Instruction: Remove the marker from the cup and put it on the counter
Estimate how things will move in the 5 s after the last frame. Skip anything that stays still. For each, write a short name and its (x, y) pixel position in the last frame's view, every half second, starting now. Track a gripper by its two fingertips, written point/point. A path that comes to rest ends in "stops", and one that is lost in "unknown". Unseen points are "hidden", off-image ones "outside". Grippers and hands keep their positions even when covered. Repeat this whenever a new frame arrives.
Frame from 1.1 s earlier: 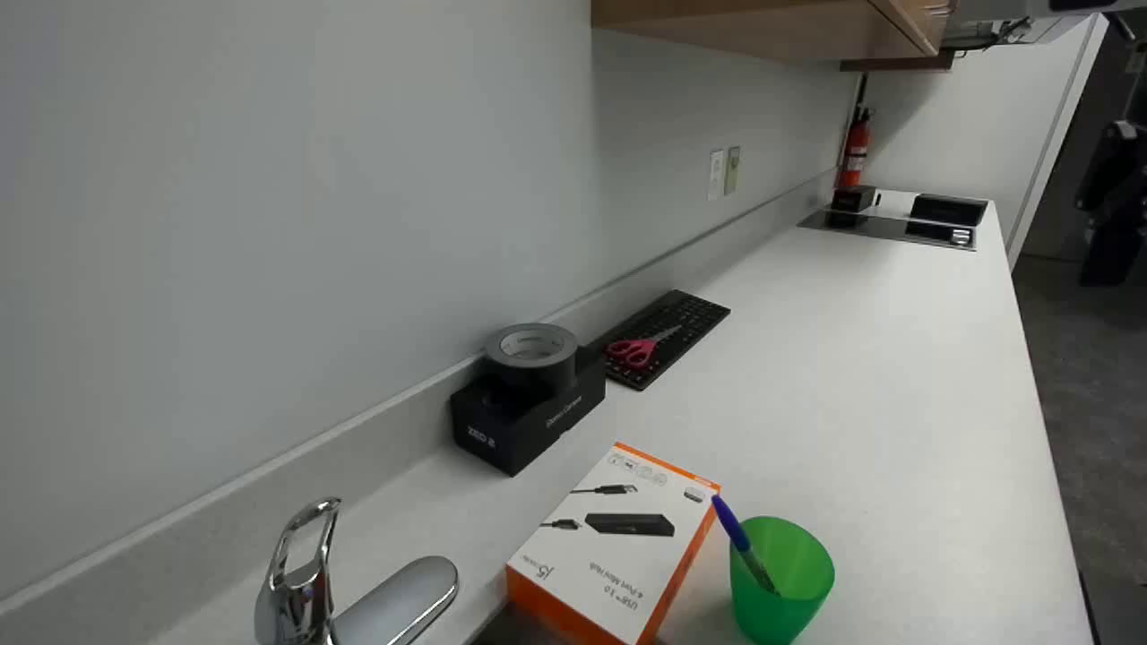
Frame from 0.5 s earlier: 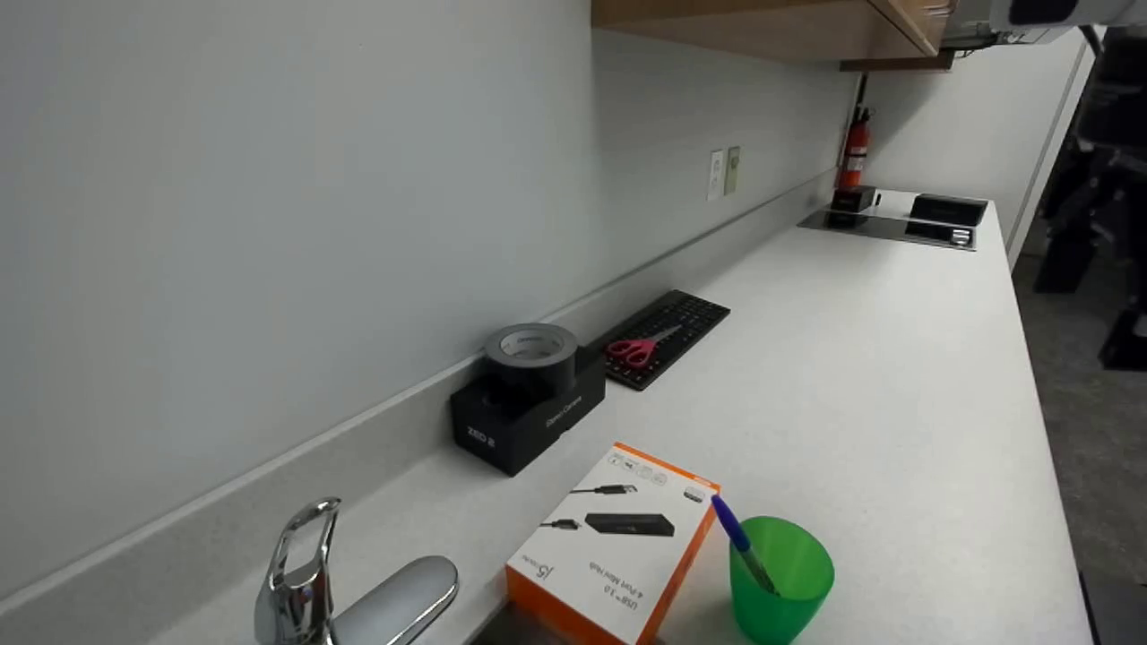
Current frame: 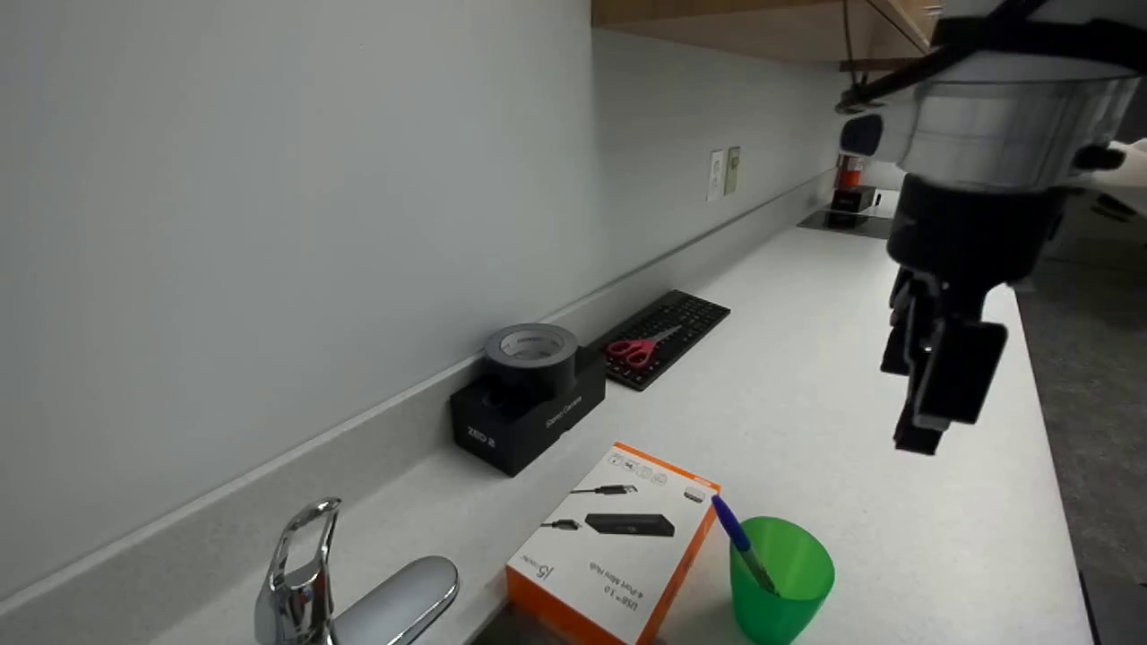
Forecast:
blue-capped marker: (751, 555) (751, 555) (751, 555) (751, 555) (751, 555) (754, 545) (760, 528) (766, 510) (832, 432) (884, 487) (860, 511)
black robot gripper: (916, 450)/(898, 373) (852, 480)/(843, 401) (833, 507)/(830, 425) (777, 540)/(784, 459) (720, 573)/(739, 493) (703, 560)/(724, 494) (712, 517)/(730, 473) (722, 474)/(735, 452) (787, 389)/(798, 374) (831, 452)/(836, 438) (796, 486)/(801, 475)

